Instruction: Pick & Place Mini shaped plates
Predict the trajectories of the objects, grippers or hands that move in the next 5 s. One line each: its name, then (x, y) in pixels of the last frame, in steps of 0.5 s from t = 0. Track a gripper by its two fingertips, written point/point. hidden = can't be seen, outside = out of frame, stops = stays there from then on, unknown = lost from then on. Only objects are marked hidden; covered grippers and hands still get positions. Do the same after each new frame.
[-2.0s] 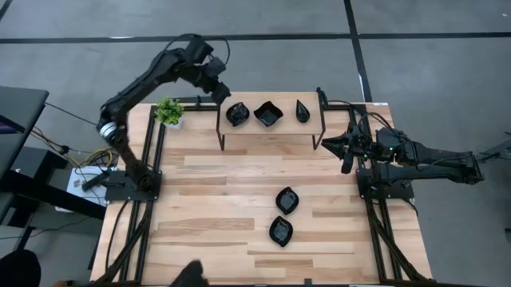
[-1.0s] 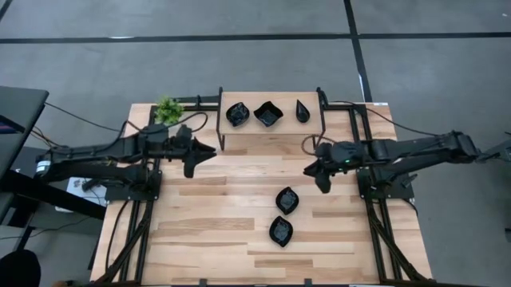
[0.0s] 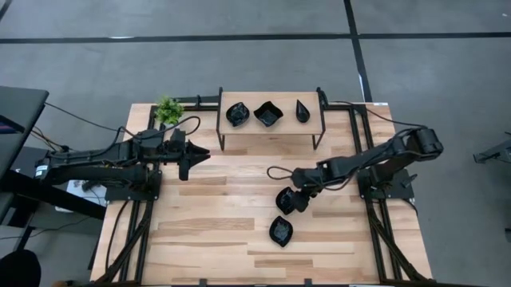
black leaf-shaped mini plate: (287, 200) (287, 200) (287, 200) (281, 198) (272, 194) (258, 168) (243, 141) (231, 139) (230, 137) (230, 135) (231, 130)
robot's left gripper: (210, 151)/(210, 155) (210, 151)/(210, 156) (210, 151)/(210, 155) (210, 151)/(210, 155) (210, 151)/(211, 155) (219, 150)/(219, 155) (228, 139)/(229, 146) (224, 129)/(227, 136) (224, 129)/(226, 133) (225, 130)/(225, 131) (222, 123)/(222, 123)
robot's right gripper: (292, 201)/(295, 196) (292, 199)/(296, 194) (289, 199)/(292, 196) (290, 198)/(290, 197) (280, 194)/(280, 194) (260, 151)/(260, 151) (251, 134)/(251, 134) (240, 133)/(240, 133) (239, 132)/(239, 132) (235, 137)/(238, 132) (256, 133)/(262, 122)

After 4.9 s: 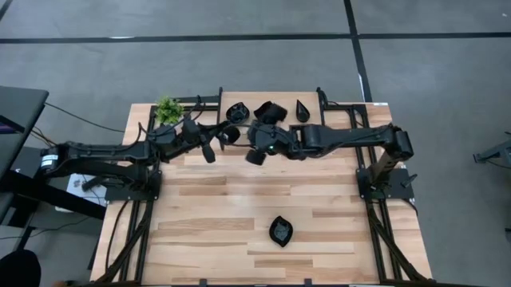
black leaf-shaped mini plate: (229, 134) (238, 117) (239, 106) (236, 106) (238, 108) (238, 109) (237, 112) stops
robot's left gripper: (222, 125)/(222, 125) (237, 110)/(237, 110) (234, 102)/(234, 102) (233, 105)/(233, 105) (234, 105)/(234, 105) (233, 107)/(234, 108) (232, 107)/(235, 108) (226, 99)/(230, 101) (235, 122)/(237, 125) (222, 158)/(223, 163) (210, 161)/(210, 165)
robot's right gripper: (247, 132)/(252, 122) (288, 139)/(294, 131) (299, 150)/(302, 144) (308, 150)/(310, 145) (307, 153)/(309, 148) (307, 153)/(309, 148) (307, 152)/(309, 148) (307, 152)/(309, 148) (307, 157)/(308, 153) (299, 196)/(299, 191) (291, 221)/(292, 216)

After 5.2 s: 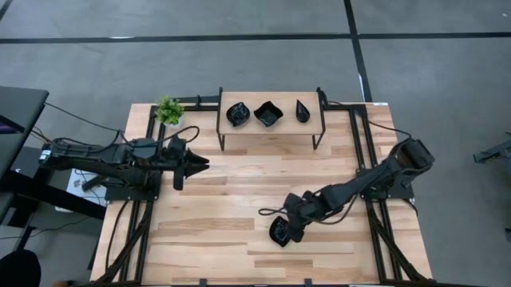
black leaf-shaped mini plate: (281, 231) (281, 231) (281, 231) (281, 231) (271, 213) (255, 184) (239, 154) (232, 148) (229, 148) (229, 147) (231, 137)
robot's left gripper: (209, 161)/(209, 166) (209, 163)/(209, 168) (209, 163)/(209, 168) (209, 163)/(209, 167) (209, 163)/(209, 167) (222, 161)/(222, 168) (225, 142)/(228, 150) (225, 136)/(229, 143) (226, 137)/(228, 141) (227, 139)/(228, 139) (226, 130)/(226, 130)
robot's right gripper: (289, 226)/(291, 221) (285, 228)/(289, 221) (285, 231)/(289, 223) (285, 227)/(286, 224) (281, 221)/(281, 221) (256, 162)/(257, 162) (247, 142)/(247, 142) (240, 143)/(240, 143) (239, 143)/(239, 143) (236, 150)/(240, 142) (263, 143)/(269, 134)

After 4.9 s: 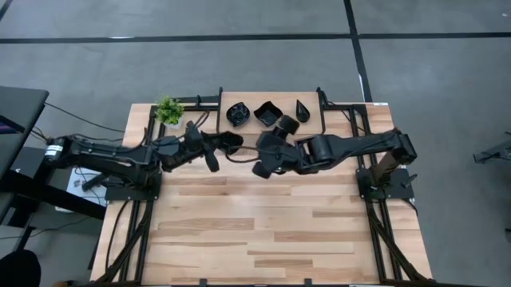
black leaf-shaped mini plate: (230, 143) (235, 113) (240, 103) (238, 105) (238, 107) (238, 109) stops
robot's left gripper: (226, 134)/(226, 134) (229, 105)/(230, 106) (240, 98)/(241, 98) (235, 101)/(236, 101) (237, 107)/(238, 107) (235, 105)/(236, 106) (233, 104)/(236, 104) (227, 92)/(230, 93) (214, 119)/(215, 123) (195, 132)/(195, 137) (197, 147)/(196, 152)
robot's right gripper: (255, 142)/(261, 132) (284, 151)/(288, 144) (300, 149)/(304, 143) (322, 152)/(325, 147) (327, 160)/(329, 155) (327, 159)/(329, 155) (327, 159)/(328, 155) (327, 159)/(328, 155) (336, 153)/(337, 149) (334, 163)/(333, 159) (334, 161)/(334, 158)

